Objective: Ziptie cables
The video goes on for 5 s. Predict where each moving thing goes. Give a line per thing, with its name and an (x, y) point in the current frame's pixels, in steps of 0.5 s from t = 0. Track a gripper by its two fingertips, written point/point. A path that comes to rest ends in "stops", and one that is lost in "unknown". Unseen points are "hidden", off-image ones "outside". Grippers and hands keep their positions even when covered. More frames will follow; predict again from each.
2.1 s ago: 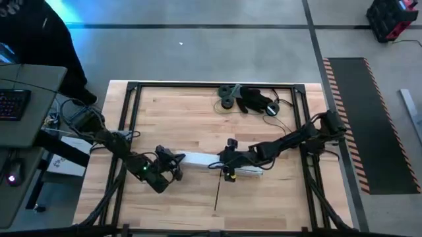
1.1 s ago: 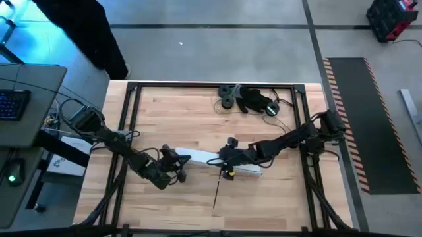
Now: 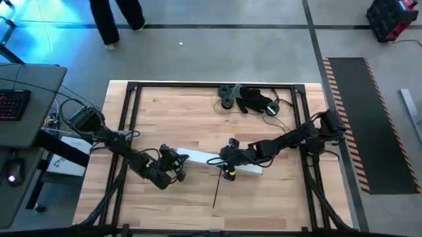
left gripper: (189, 155)/(187, 158) (190, 155)/(188, 157) (189, 154)/(187, 157) (189, 154)/(187, 157) (190, 159)/(189, 162) (191, 162)/(190, 166) (191, 163)/(192, 168) (192, 163)/(193, 169) (191, 152)/(190, 163) (189, 153)/(188, 164) (193, 155)/(192, 164)
right gripper: (225, 156)/(222, 169) (225, 156)/(223, 169) (226, 156)/(223, 169) (225, 159)/(225, 170) (230, 160)/(231, 170) (232, 159)/(232, 168) (230, 158)/(231, 164) (228, 156)/(230, 161) (228, 156)/(230, 161) (227, 159)/(228, 165) (227, 159)/(228, 167)

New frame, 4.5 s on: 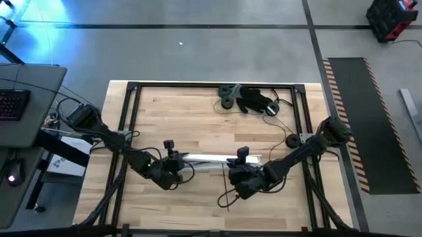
white duct cover: (218, 159) (219, 161) (221, 164) (222, 166) (227, 156) (223, 157) (217, 160) (217, 159) (218, 159) (219, 160) (220, 161)
left gripper: (189, 153)/(188, 164) (193, 155)/(192, 164) (197, 158)/(195, 163) (200, 160)/(198, 163) (196, 163)/(196, 170) (184, 162)/(187, 170) (174, 158)/(177, 163) (173, 158)/(175, 160) (176, 159)/(176, 162) (179, 161)/(179, 163) (182, 164)/(183, 166)
right gripper: (227, 159)/(228, 165) (227, 159)/(228, 167) (228, 160)/(228, 170) (228, 160)/(229, 172) (233, 151)/(233, 163) (231, 150)/(232, 163) (225, 153)/(226, 165) stops

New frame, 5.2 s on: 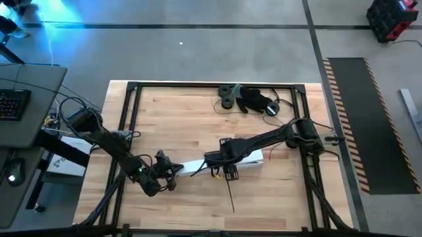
black zip tie: (229, 189) (229, 190) (228, 195) (228, 195) (228, 196) stops
left gripper: (183, 165)/(184, 167) (185, 166)/(185, 168) (185, 165)/(186, 167) (185, 165)/(186, 167) (185, 163)/(186, 165) (187, 162)/(187, 164) (190, 163)/(191, 168) (197, 158)/(197, 170) (200, 159)/(200, 173) stops

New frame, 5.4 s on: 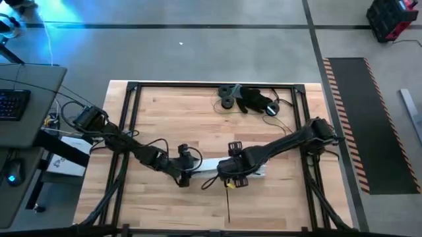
left gripper: (200, 159)/(200, 173) (200, 163)/(201, 176) (200, 163)/(201, 177) (200, 163)/(201, 176) (200, 163)/(200, 176) (186, 159)/(187, 173) (183, 163)/(184, 172) (183, 165)/(184, 172) stops

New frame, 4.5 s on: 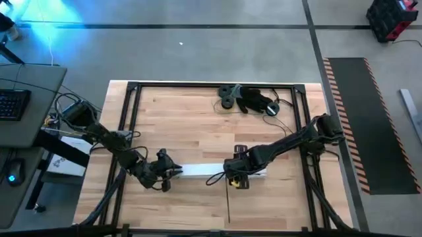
black zip tie: (228, 199) (228, 198) (228, 198) (231, 199) (234, 201) (235, 202) (237, 203) (237, 203) (236, 203) (230, 199) (229, 198)
left gripper: (183, 167)/(183, 171) (185, 167)/(185, 172) (192, 167)/(192, 171) (199, 169)/(199, 171) (206, 171)/(206, 173) (215, 174)/(215, 176) (222, 176)/(222, 178) (223, 176)/(223, 178) (222, 176)/(222, 178) (200, 164)/(200, 166) (176, 161)/(176, 163)
right gripper: (233, 162)/(233, 174) (233, 162)/(234, 174) (233, 162)/(234, 174) (235, 164)/(236, 176) (237, 166)/(238, 178) (238, 167)/(238, 180) (237, 168)/(237, 181) (247, 166)/(246, 177) (257, 169)/(256, 174) (267, 166)/(266, 169) (273, 166)/(272, 169)

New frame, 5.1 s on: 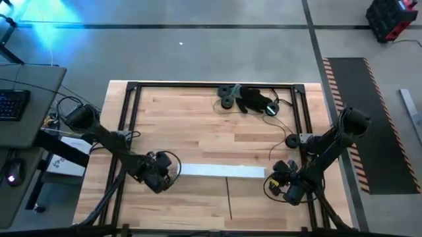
white duct cover: (222, 170) (224, 170) (226, 169) (226, 169) (222, 159) (220, 141) (220, 136) stops
slotted cable duct: (222, 172) (224, 172) (226, 171) (226, 171) (222, 161) (220, 143) (220, 138) stops
black zip tie: (229, 198) (231, 197) (233, 197) (233, 196) (229, 186) (230, 164) (231, 159) stops
left gripper: (171, 161)/(171, 163) (179, 159)/(179, 162) (185, 162)/(185, 164) (189, 170)/(189, 172) (187, 162)/(187, 164) (181, 144)/(181, 146) (171, 137)/(171, 139) (149, 113)/(149, 115) (153, 115)/(153, 117) (162, 123)/(162, 125) (166, 127)/(166, 129)
right gripper: (274, 167)/(273, 169) (271, 167)/(270, 170) (266, 170)/(265, 173) (258, 176)/(258, 178) (249, 164)/(249, 165) (243, 140)/(243, 142) (249, 141)/(249, 143) (261, 134)/(261, 136) (265, 136)/(265, 138) stops

